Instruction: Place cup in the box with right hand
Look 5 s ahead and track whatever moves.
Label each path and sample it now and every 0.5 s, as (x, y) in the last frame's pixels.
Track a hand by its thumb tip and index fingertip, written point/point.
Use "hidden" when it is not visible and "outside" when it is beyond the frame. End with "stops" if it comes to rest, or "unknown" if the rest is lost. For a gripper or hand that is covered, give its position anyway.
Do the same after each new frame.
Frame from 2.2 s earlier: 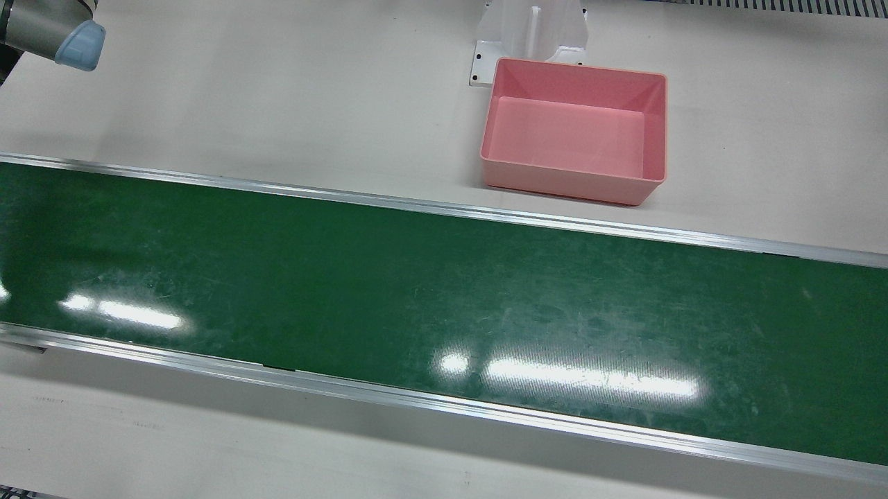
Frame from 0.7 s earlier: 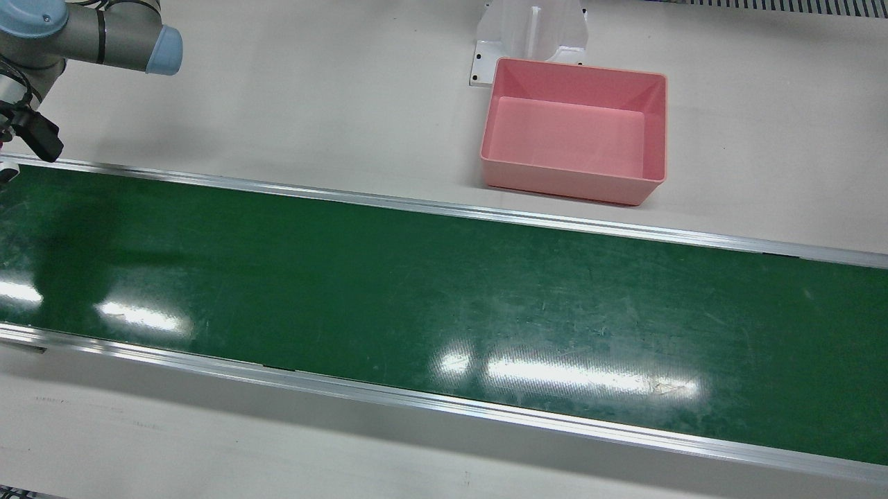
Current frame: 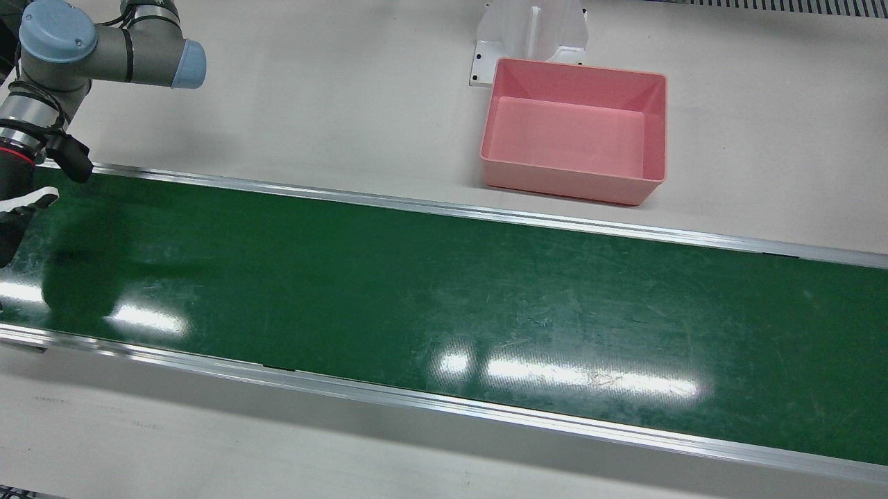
light blue cup: hidden hidden hidden (876, 372) (842, 365) (804, 358) (753, 351) (702, 343) (653, 336) (604, 328) (556, 322)
robot hand: (60, 193)/(0, 302) (53, 186)/(0, 295) (47, 180)/(0, 288) (50, 181)/(4, 289) (73, 196)/(18, 310) (94, 209)/(31, 327) (107, 210)/(43, 330) (120, 211)/(56, 331) (131, 212)/(69, 330) (142, 213)/(82, 330) (143, 212)/(85, 328)

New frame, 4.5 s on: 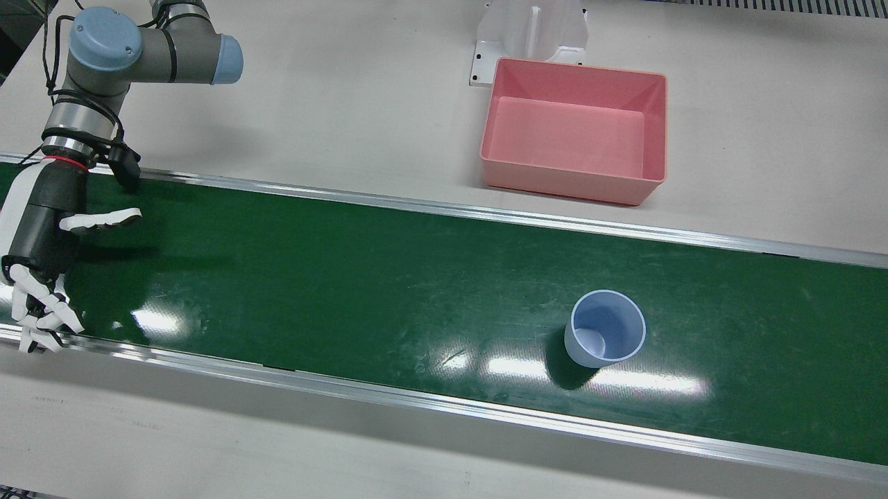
light blue cup: (605, 328) (557, 322) (509, 315) (461, 309) (415, 302) (369, 296) (326, 290) (285, 284) (245, 279) (205, 273) (170, 268)
robot hand: (142, 213)/(82, 330) (143, 212)/(85, 328) (144, 211)/(88, 327) (146, 209)/(90, 326) (149, 209)/(93, 326) (153, 209)/(95, 327) (160, 210)/(103, 327) (169, 212)/(115, 326) (167, 213)/(114, 325) (170, 214)/(119, 324) (172, 216)/(124, 323)

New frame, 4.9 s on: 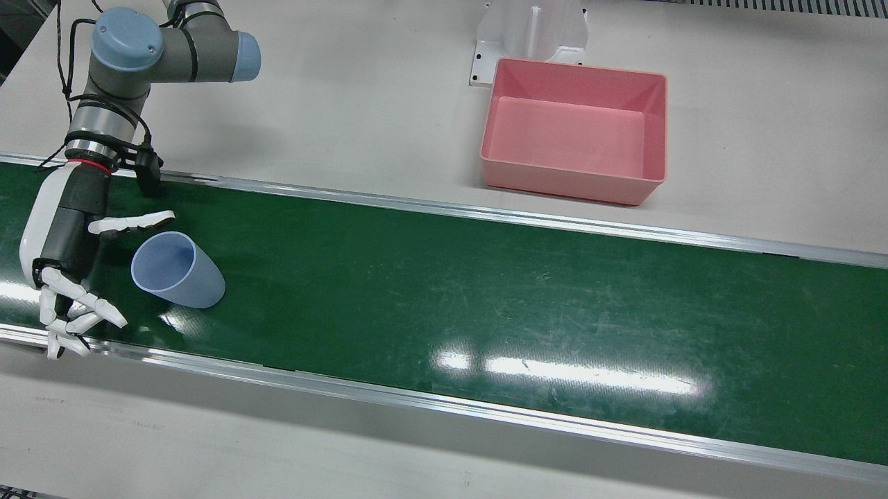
light blue cup: (178, 269) (151, 265) (125, 261) (113, 248) (244, 131) (351, 79) (443, 67) (534, 55) (534, 106) (540, 148) (577, 158)
robot hand: (175, 215)/(126, 324) (166, 220)/(117, 320) (157, 225)/(108, 315) (159, 219)/(113, 300) (283, 86)/(261, 174) (380, 30)/(374, 120) (462, 19)/(466, 108) (543, 7)/(558, 96) (522, 9)/(546, 102) (460, 27)/(483, 123) (293, 86)/(288, 187)

